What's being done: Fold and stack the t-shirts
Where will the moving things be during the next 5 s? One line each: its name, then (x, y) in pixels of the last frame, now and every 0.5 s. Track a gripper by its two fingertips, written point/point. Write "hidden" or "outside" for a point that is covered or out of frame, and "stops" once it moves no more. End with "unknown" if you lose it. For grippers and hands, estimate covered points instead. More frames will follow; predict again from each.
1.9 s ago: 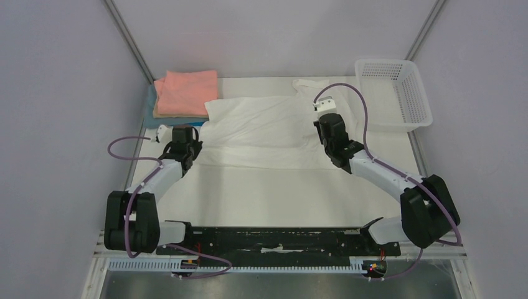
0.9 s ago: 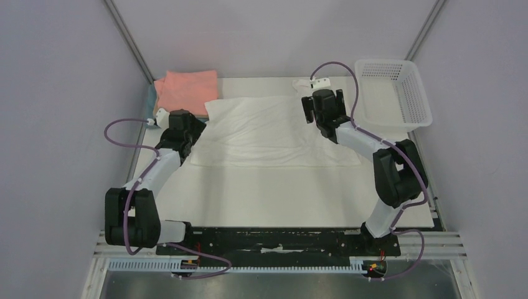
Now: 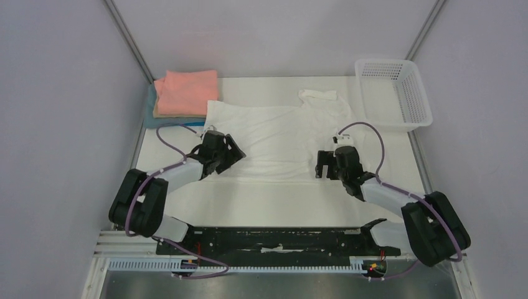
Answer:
white t-shirt: (285, 140) (288, 154) (289, 159) (289, 162) stops
robot's left gripper: (230, 164)/(244, 155) (222, 187)/(237, 177) (222, 195)/(236, 185) (219, 174)/(235, 163) (206, 135)/(220, 125) (210, 131)/(224, 126) (214, 133)/(224, 130) (219, 135)/(222, 134) stops
robot's right gripper: (317, 168)/(338, 168) (321, 183)/(342, 185) (325, 187)/(346, 191) (327, 177)/(350, 179) (327, 170)/(351, 168) (334, 161)/(359, 159) (336, 159)/(361, 158) (335, 159)/(361, 157) (327, 132)/(352, 133) (325, 112)/(347, 116) (326, 107)/(345, 111)

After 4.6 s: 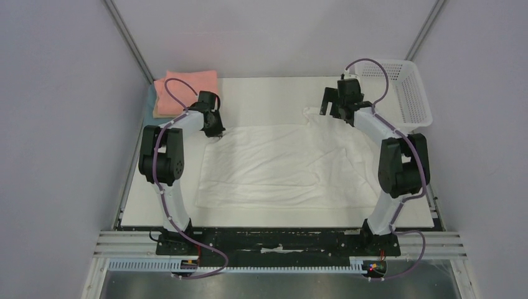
white t-shirt: (289, 164) (289, 164) (289, 164) (289, 165) (289, 166) (289, 170) (288, 177) (288, 181) stops
robot's left gripper: (222, 135)/(222, 135) (221, 136)/(221, 136) (219, 136)/(219, 136) (218, 136)/(218, 136) (219, 135)/(219, 135) (218, 145)/(218, 145) (209, 154)/(209, 154) (210, 164)/(210, 164) (204, 179)/(213, 173) (205, 162)/(219, 152) (213, 182)/(229, 173)
robot's right gripper: (325, 110)/(347, 114) (326, 107)/(345, 111) (326, 108)/(337, 110) (330, 108)/(332, 109) (334, 107)/(335, 107) (333, 130)/(334, 130) (347, 144)/(348, 144) (353, 162)/(354, 162) (349, 185)/(363, 186) (338, 162)/(362, 159) (327, 181)/(348, 182)

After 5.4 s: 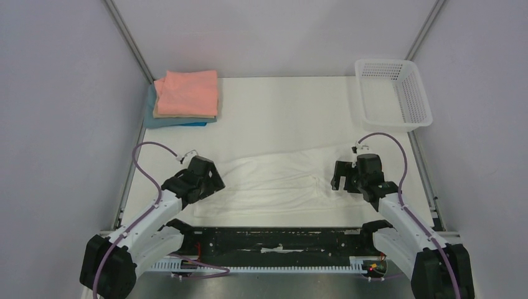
white t-shirt: (287, 183) (279, 175) (272, 167) (271, 156) (277, 148) stops
robot's left gripper: (203, 194)/(221, 184) (202, 161)/(219, 151) (225, 178)/(241, 169) (237, 183)/(251, 176) (267, 184)/(281, 179) (276, 188)/(291, 190) (237, 198)/(256, 199) (241, 204)/(251, 204) (244, 206)/(244, 206) (241, 208)/(241, 208) (246, 217)/(246, 217)
robot's right gripper: (331, 182)/(354, 184) (329, 176)/(351, 178) (318, 148)/(337, 153) (294, 104)/(311, 109) (284, 87)/(299, 90) (286, 83)/(304, 82) (291, 150)/(312, 147) (291, 191)/(312, 185) (286, 219)/(300, 210) (295, 222)/(295, 222) (292, 229)/(292, 229)

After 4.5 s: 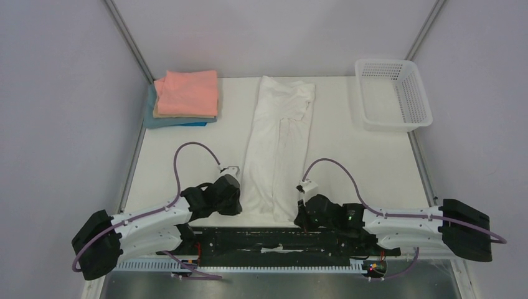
white t-shirt: (278, 149) (278, 145) (279, 141) (279, 137) (279, 133) (279, 129) (279, 126) stops
robot's left gripper: (241, 209)/(241, 209) (247, 216)/(247, 216) (254, 186)/(254, 186) (253, 153)/(253, 153) (258, 133)/(258, 133) (264, 127)/(264, 127) (254, 124)/(266, 120) (243, 135)/(258, 130) (238, 158)/(251, 154) (249, 155)/(249, 155) (251, 155)/(251, 155)
robot's right gripper: (295, 222)/(295, 222) (292, 228)/(293, 228) (289, 194)/(289, 194) (295, 161)/(295, 161) (301, 146)/(301, 145) (301, 136)/(302, 136) (295, 129)/(313, 127) (296, 144)/(316, 141) (293, 168)/(311, 167) (294, 171)/(309, 170) (298, 168)/(300, 168)

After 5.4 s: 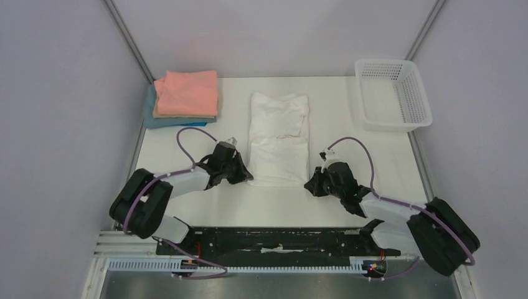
white t-shirt: (279, 140) (268, 164) (265, 156) (262, 142) (262, 141) (262, 139) stops
robot's left gripper: (251, 177)/(251, 177) (249, 205)/(249, 205) (252, 186)/(252, 186) (240, 155)/(240, 155) (233, 134)/(233, 134) (233, 123)/(233, 123) (235, 124)/(237, 122) (227, 115)/(239, 104) (241, 115)/(253, 106) (238, 116)/(250, 107) (224, 110)/(239, 101)
robot's right gripper: (305, 185)/(305, 185) (304, 207)/(305, 207) (296, 182)/(297, 182) (293, 149)/(293, 148) (291, 126)/(291, 125) (287, 114)/(287, 114) (284, 111)/(285, 111) (274, 108)/(292, 107) (269, 114)/(284, 112) (267, 112)/(282, 112) (288, 110)/(307, 108)

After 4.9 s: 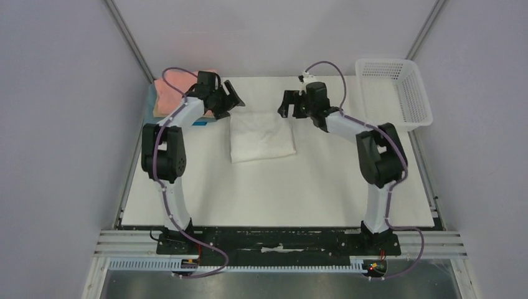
white t-shirt: (262, 136) (262, 136) (262, 136) (265, 133) (246, 118) (219, 99) (200, 87) (197, 90) (193, 91) stops
robot's left gripper: (230, 114)/(244, 105) (217, 136)/(232, 127) (227, 143)/(238, 136) (244, 135)/(244, 135) (225, 96)/(225, 96) (197, 68)/(197, 68) (186, 56)/(186, 56) (182, 69)/(182, 69) (159, 86)/(159, 86) (151, 92)/(167, 87) (163, 102)/(180, 91)
robot's right gripper: (279, 110)/(298, 109) (315, 146)/(336, 145) (317, 152)/(338, 150) (322, 153)/(343, 152) (327, 153)/(350, 155) (328, 157)/(351, 159) (328, 159)/(351, 160) (327, 160)/(350, 161) (326, 160)/(349, 161) (325, 158)/(348, 159) (330, 152)/(353, 154)

